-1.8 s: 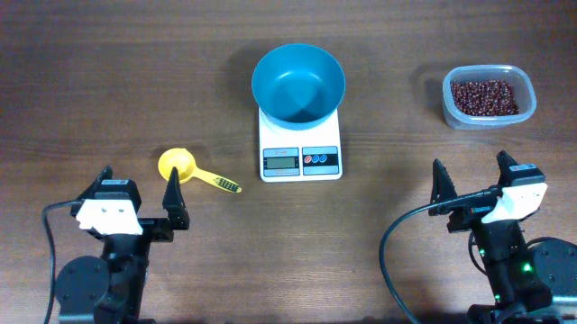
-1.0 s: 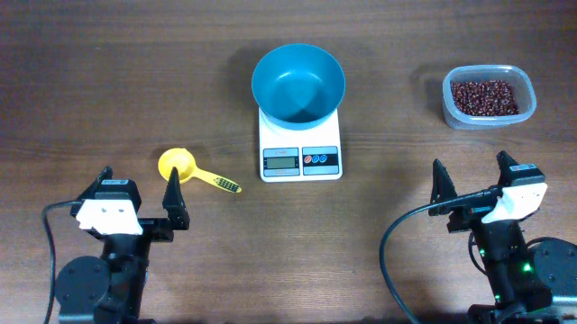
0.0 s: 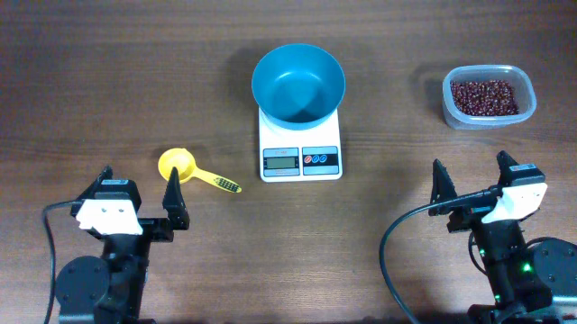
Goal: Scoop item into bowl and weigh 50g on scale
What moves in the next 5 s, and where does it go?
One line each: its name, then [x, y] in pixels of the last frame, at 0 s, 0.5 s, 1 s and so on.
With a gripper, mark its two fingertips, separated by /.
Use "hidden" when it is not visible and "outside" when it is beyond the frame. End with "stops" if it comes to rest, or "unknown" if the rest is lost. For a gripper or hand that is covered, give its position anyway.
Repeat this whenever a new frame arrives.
left gripper: [108, 167]/[175, 168] [108, 167]/[175, 168] [108, 167]/[175, 168] [112, 168]/[178, 170] [114, 171]/[181, 177] [110, 171]/[180, 180] [116, 154]/[179, 155] [93, 170]/[146, 133] [107, 205]/[166, 144] [129, 203]/[174, 153] [146, 193]/[175, 161]

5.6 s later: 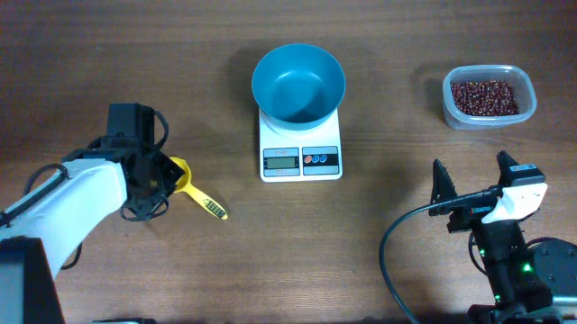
yellow measuring scoop: [188, 185] [198, 205] [209, 224] [219, 232] [209, 237] [190, 224] [220, 217] [250, 210] [256, 209] stops
left gripper: [166, 182]/[177, 171] [175, 206]/[184, 204] [185, 229]/[192, 238] [198, 243]/[205, 253] [188, 248]/[194, 257] [160, 230]/[165, 239] [194, 225]/[198, 234] [227, 219]/[231, 229] [234, 218]/[238, 228] stops
right gripper: [437, 160]/[502, 152] [437, 160]/[502, 152] [437, 160]/[502, 152] [437, 160]/[502, 152] [437, 160]/[502, 152] [439, 160]/[504, 152] [409, 202]/[445, 188] [378, 243]/[385, 224] [377, 209]/[380, 200] [359, 173]/[360, 167] [301, 210]/[303, 202]

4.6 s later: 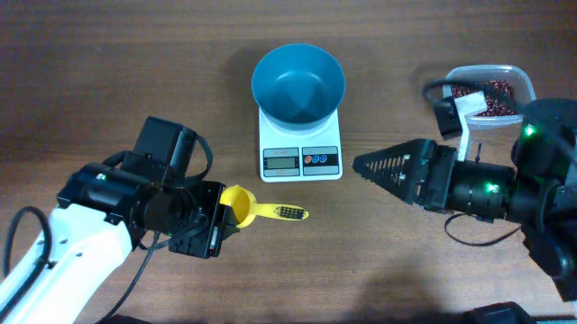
yellow measuring scoop: [256, 209] [256, 209] [262, 207] [266, 202] [266, 203] [266, 203] [266, 203] [284, 208] [368, 208] [501, 176] [523, 76]
left gripper: [234, 218]/[238, 228] [234, 218]/[238, 228] [241, 218]/[246, 229] [246, 214]/[251, 225] [247, 216]/[252, 226] [247, 216]/[252, 226] [247, 217]/[252, 227] [256, 200]/[247, 251] [259, 196]/[246, 258] [264, 200]/[237, 255] [261, 200]/[232, 253]
right gripper: [354, 167]/[355, 161] [288, 221]/[289, 212] [279, 209]/[280, 203] [276, 203]/[277, 198] [277, 204]/[278, 198] [279, 205]/[279, 200] [280, 207]/[280, 201] [293, 210]/[293, 205] [383, 224]/[385, 218] [520, 207]/[525, 199] [531, 90]/[536, 85]

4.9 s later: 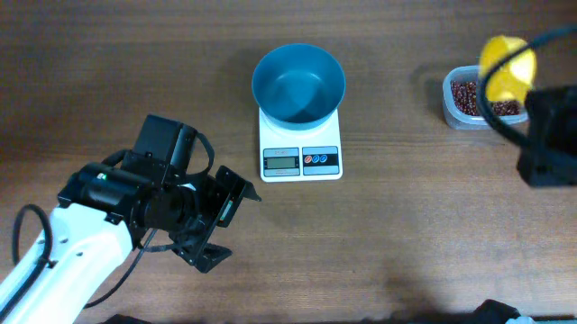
yellow measuring scoop: [516, 83] [550, 47] [529, 62] [511, 77] [507, 89] [509, 92] [520, 88] [525, 80] [529, 76] [534, 76] [539, 77]
left gripper: [261, 200]/[232, 253] [261, 200]/[232, 253] [261, 200]/[232, 253] [261, 200]/[232, 253] [261, 200]/[232, 253] [261, 200]/[232, 253] [261, 200]/[232, 253] [261, 200]/[232, 253] [266, 198]/[241, 244] [279, 192]/[266, 221] [291, 187]/[290, 198]
right gripper: [526, 103]/[531, 97] [551, 38]/[556, 38] [527, 55]/[533, 55] [507, 72]/[514, 72] [502, 86]/[509, 86] [506, 89]/[512, 90] [517, 84]/[524, 86] [522, 78]/[528, 79] [527, 75]/[533, 75] [533, 77]/[537, 75] [539, 80]/[542, 75]

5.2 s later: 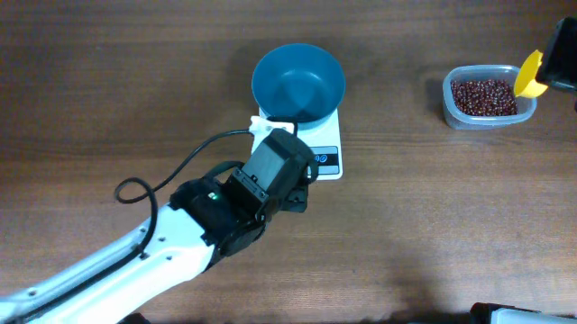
yellow measuring scoop: [541, 77] [540, 78] [539, 79] [538, 79] [538, 79] [538, 80] [538, 82] [536, 85] stops
left gripper: [296, 184]/[299, 189] [298, 157]/[301, 161] [300, 129]/[303, 134] [302, 107]/[304, 112] [300, 109]/[303, 115] [303, 92]/[305, 98] [273, 192]/[277, 197] [308, 176]/[312, 180] [312, 167]/[316, 171] stops

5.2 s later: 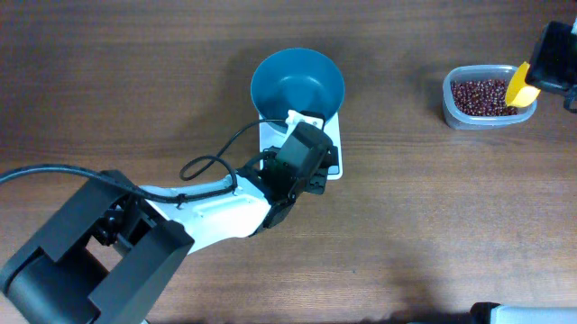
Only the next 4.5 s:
yellow measuring scoop: [533, 86] [527, 101] [512, 99] [509, 73] [511, 61] [513, 54] [513, 52] [513, 51] [514, 51] [521, 72]
left gripper: [315, 163]/[318, 167] [254, 181]/[258, 187] [174, 156]/[179, 163] [218, 172]/[221, 178] [263, 172]/[266, 177] [300, 164]/[302, 168] [307, 161]/[310, 165] [264, 151]/[267, 156] [209, 139]/[214, 145] [160, 104]/[165, 111]
right gripper: [533, 87]/[535, 81] [528, 102]/[529, 95] [516, 98]/[516, 92] [514, 75]/[514, 69] [515, 64]/[515, 58] [517, 58]/[517, 51] [518, 56]/[518, 50] [518, 55]/[518, 49] [518, 55]/[518, 49] [523, 75]/[523, 69]

